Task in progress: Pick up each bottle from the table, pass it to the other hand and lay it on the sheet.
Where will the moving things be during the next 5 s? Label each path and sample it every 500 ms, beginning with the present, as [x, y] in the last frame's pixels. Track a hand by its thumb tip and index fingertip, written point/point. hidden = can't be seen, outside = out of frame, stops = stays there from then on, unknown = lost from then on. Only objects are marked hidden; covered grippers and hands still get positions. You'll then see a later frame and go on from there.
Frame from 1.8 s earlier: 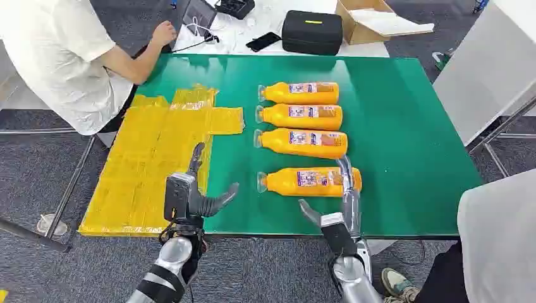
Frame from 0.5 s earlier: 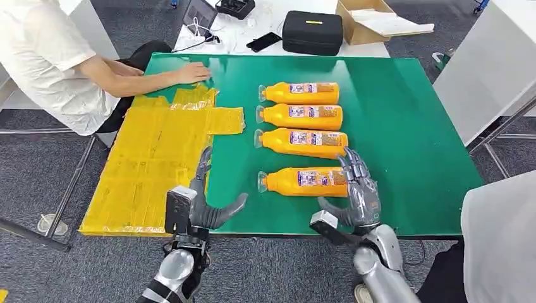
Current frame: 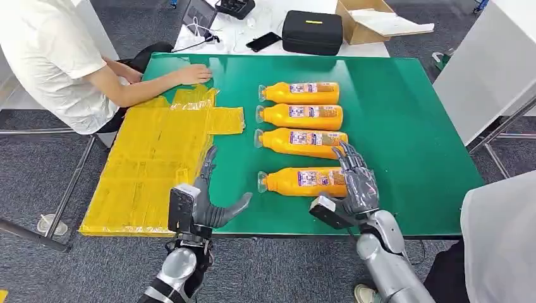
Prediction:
orange detergent bottle: [312, 182] [312, 182] [312, 181] [312, 180] [312, 180] [312, 179] [311, 173] [309, 167] [303, 163] [275, 170] [247, 177]
left robot hand: [250, 193]/[215, 146] [259, 195]/[226, 149] [274, 209]/[250, 162] [273, 210]/[250, 163] [273, 210]/[250, 164] [275, 211]/[251, 164] [276, 214]/[252, 164] [273, 216]/[251, 165] [269, 216]/[249, 164] [260, 207]/[240, 157] [250, 199]/[231, 150]
right robot hand: [321, 195]/[333, 148] [311, 195]/[317, 153] [315, 193]/[319, 160] [320, 191]/[326, 157] [323, 191]/[333, 156] [326, 190]/[336, 159] [326, 190]/[336, 163] [326, 193]/[337, 163] [320, 196]/[333, 164] [294, 204]/[306, 167] [269, 211]/[279, 170]

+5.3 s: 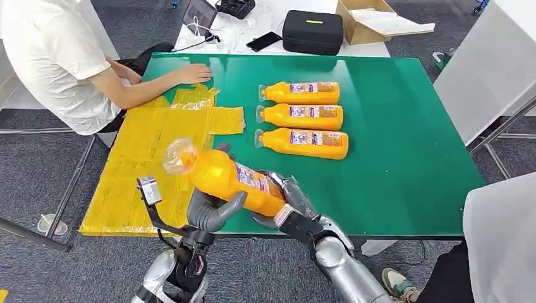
orange detergent bottle: [230, 181] [229, 178] [227, 176] [210, 170] [193, 165] [186, 177] [177, 179] stops
orange detergent bottle: [303, 142] [303, 142] [303, 142] [303, 142] [303, 142] [303, 142] [303, 142] [303, 142] [304, 143] [308, 155] [312, 169]
black and white handheld controller: hidden hidden hidden hidden [490, 113] [471, 125] [475, 132] hidden hidden hidden [515, 6]
left robot hand: [245, 193]/[226, 146] [245, 189]/[222, 148] [245, 185]/[218, 150] [232, 181]/[203, 151] [204, 174]/[194, 144] [201, 181]/[193, 157] [207, 181]/[192, 152] [209, 181]/[197, 154] [220, 184]/[204, 141] [245, 191]/[219, 138] [264, 201]/[236, 144]
right robot hand: [254, 215]/[263, 172] [253, 216]/[264, 168] [253, 217]/[266, 163] [288, 190]/[326, 141] [353, 175]/[400, 128] [336, 177]/[370, 128] [311, 172]/[362, 131] [307, 171]/[359, 133] [304, 189]/[335, 146] [322, 188]/[343, 144] [331, 178]/[352, 139]
human hand (seated person's right hand) on the left: [201, 65]/[211, 72] [201, 65]/[211, 72] [201, 65]/[211, 72] [201, 65]/[211, 72] [201, 65]/[211, 72] [201, 65]/[211, 72] [201, 65]/[211, 72] [200, 63]/[210, 70] [247, 108]/[249, 119] [265, 139]/[267, 153] [260, 151]/[266, 163]
human hand on the right: outside outside outside outside [465, 80]/[453, 95] [439, 98]/[428, 114] [442, 107]/[431, 124] [530, 60]/[524, 69] outside outside outside

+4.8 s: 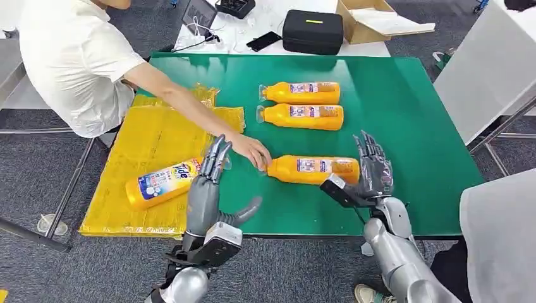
orange detergent bottle: [177, 179] [177, 179] [173, 172] [169, 131] [175, 103] [180, 89] stops
orange detergent bottle: [312, 170] [312, 168] [312, 167] [312, 167] [309, 165] [302, 162] [304, 151] [287, 156] [256, 166] [236, 173] [233, 173]
black and white handheld controller: [521, 2] [506, 11] [492, 20] [489, 33] [494, 27] [519, 13] hidden hidden hidden hidden hidden
left robot hand: [260, 198]/[230, 142] [271, 204]/[244, 147] [277, 206]/[250, 147] [281, 205]/[255, 143] [286, 202]/[261, 141] [287, 201]/[263, 140] [272, 205]/[241, 151] [250, 202]/[215, 153] [255, 202]/[218, 159] [262, 202]/[224, 163] [258, 199]/[222, 162]
right robot hand: [332, 179]/[355, 136] [330, 176]/[348, 142] [325, 178]/[335, 145] [327, 176]/[338, 145] [327, 177]/[337, 149] [322, 182]/[331, 153] [309, 183]/[326, 153] [288, 191]/[309, 160] [262, 201]/[280, 165] [246, 209]/[261, 169] [243, 213]/[257, 170]
human hand (seated person's right hand) on the left: [265, 151]/[270, 165] [254, 151]/[260, 161] [205, 157]/[211, 172] [184, 119]/[191, 135] [184, 78]/[194, 88] [185, 61]/[196, 67] [186, 62]/[197, 69] [187, 61]/[198, 69] [187, 61]/[198, 69] [199, 69]/[208, 77] [230, 88]/[236, 98]
human hand on the right: outside [495, 18]/[475, 13] [480, 27]/[470, 15] [474, 42]/[472, 23] [481, 31]/[477, 13] [504, 21]/[497, 3] outside outside outside outside outside

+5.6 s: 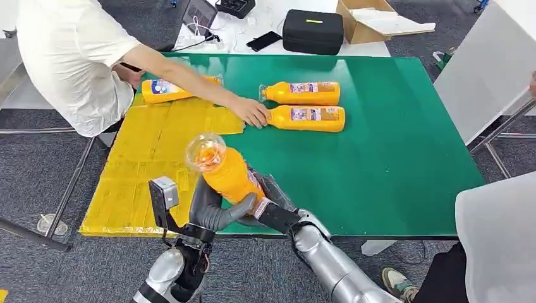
orange detergent bottle: [229, 174] [224, 171] [199, 165] [193, 171] [186, 176] [191, 177] [190, 176] [190, 177] [190, 177] [190, 177] [189, 172]
orange detergent bottle: [304, 118] [310, 141] [312, 168] stops
black and white handheld controller: hidden hidden hidden [502, 136] [485, 134] [486, 130] hidden hidden hidden [531, 11] [509, 18]
left robot hand: [254, 196]/[219, 161] [249, 190]/[212, 153] [218, 176]/[193, 141] [201, 178]/[194, 151] [198, 183]/[191, 157] [209, 184]/[204, 154] [218, 184]/[209, 155] [241, 196]/[229, 142] [251, 199]/[226, 142] [260, 200]/[228, 145] [261, 196]/[226, 143]
right robot hand: [240, 218]/[253, 172] [259, 210]/[276, 153] [331, 167]/[378, 124] [338, 164]/[402, 121] [348, 172]/[398, 121] [352, 186]/[389, 121] [355, 186]/[387, 123] [352, 198]/[389, 132] [319, 196]/[343, 144] [313, 189]/[331, 148] [315, 186]/[332, 152]
human hand (seated person's right hand) on the left: [268, 110]/[268, 123] [270, 131]/[271, 142] [262, 137]/[266, 148] [229, 50]/[236, 57] [195, 50]/[201, 57] [192, 53]/[198, 59] [192, 53]/[198, 59] [192, 53]/[198, 59] [202, 64]/[210, 73] [203, 97]/[208, 105] [183, 154]/[179, 172]
human hand on the right: outside outside outside [469, 98]/[457, 114] [453, 106]/[442, 120] [453, 105]/[441, 120] [525, 68]/[518, 75] outside outside outside [507, 23]/[487, 11]

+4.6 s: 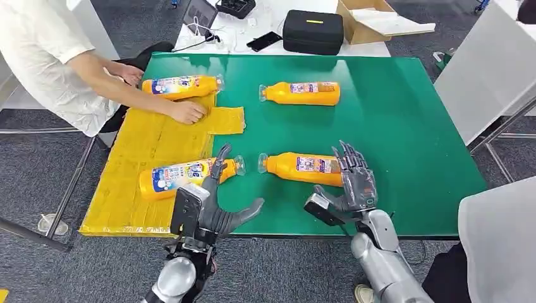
orange detergent bottle: [190, 177] [188, 166] [182, 138] [186, 115] [183, 111] stops
orange detergent bottle: [311, 168] [311, 168] [311, 168] [311, 168] [311, 167] [311, 167] [311, 167] [311, 167] [312, 166] [313, 163] [315, 154]
black and white handheld controller: [531, 11] [503, 20] [474, 32] [447, 46] [437, 57] [430, 64] [428, 66] [427, 70] [426, 74] [431, 70] [468, 39]
left robot hand: [262, 200]/[229, 146] [263, 196]/[228, 143] [271, 196]/[237, 143] [275, 197]/[240, 144] [276, 196]/[242, 144] [281, 192]/[246, 139] [293, 207]/[268, 152] [296, 210]/[272, 154] [297, 209]/[272, 155] [298, 208]/[273, 155] [292, 205]/[264, 154]
right robot hand: [316, 187]/[333, 148] [314, 186]/[332, 152] [313, 183]/[330, 151] [317, 185]/[329, 153] [317, 182]/[330, 151] [317, 182]/[330, 149] [318, 182]/[330, 150] [319, 182]/[330, 151] [321, 182]/[330, 152] [324, 180]/[333, 153] [325, 178]/[337, 151]
human hand (seated person's right hand) on the left: [202, 106]/[205, 114] [182, 149]/[178, 167] [176, 124]/[173, 142] [183, 105]/[180, 118] [179, 103]/[177, 115] [173, 95]/[178, 110] [168, 51]/[173, 59] [171, 45]/[176, 52] [175, 49]/[180, 56] [179, 51]/[184, 59] [179, 52]/[184, 60]
human hand on the right: outside [500, 25]/[481, 14] [468, 38]/[451, 28] [441, 53]/[425, 44] [430, 64]/[416, 54] [424, 70]/[412, 62] [422, 75]/[409, 64] [421, 80]/[410, 66] [420, 84]/[412, 69] [424, 78]/[418, 62] [457, 40]/[456, 23]

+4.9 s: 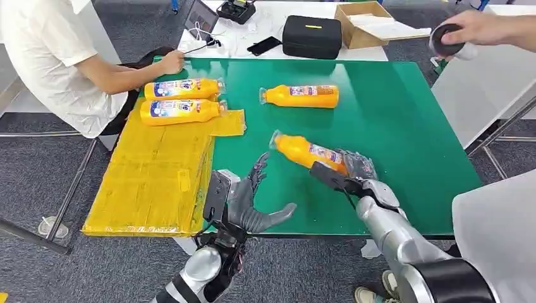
orange detergent bottle: [317, 157] [309, 145] [296, 141] [245, 162] [225, 167] [216, 166] [203, 163] [183, 153] [159, 155] [167, 162] [177, 168]
black and white handheld controller: [451, 41] [533, 32] hidden hidden hidden hidden hidden hidden [490, 113] [479, 111] [480, 120]
left robot hand: [295, 205]/[268, 153] [281, 204]/[250, 157] [275, 208]/[250, 161] [265, 197]/[238, 159] [260, 186]/[225, 156] [252, 183]/[217, 154] [239, 178]/[203, 151] [215, 166]/[178, 145] [161, 166]/[152, 135] [171, 171]/[162, 142] [184, 176]/[177, 148]
right robot hand: [328, 178]/[338, 151] [311, 179]/[330, 151] [288, 177]/[312, 151] [250, 193]/[266, 157] [243, 207]/[253, 161] [236, 206]/[240, 155] [229, 217]/[232, 161] [224, 241]/[238, 183] [271, 201]/[307, 156] [290, 193]/[328, 151] [290, 191]/[329, 151]
human hand (seated person's right hand) on the left: [179, 53]/[184, 60] [178, 50]/[183, 57] [178, 49]/[183, 55] [178, 49]/[183, 55] [186, 37]/[191, 44] [248, 67]/[253, 78] [269, 82]/[268, 96] stops
human hand on the right: [442, 40]/[440, 25] [518, 38]/[521, 17] outside outside outside outside outside outside [465, 75]/[451, 90] [455, 82]/[443, 96] [455, 93]/[443, 108]

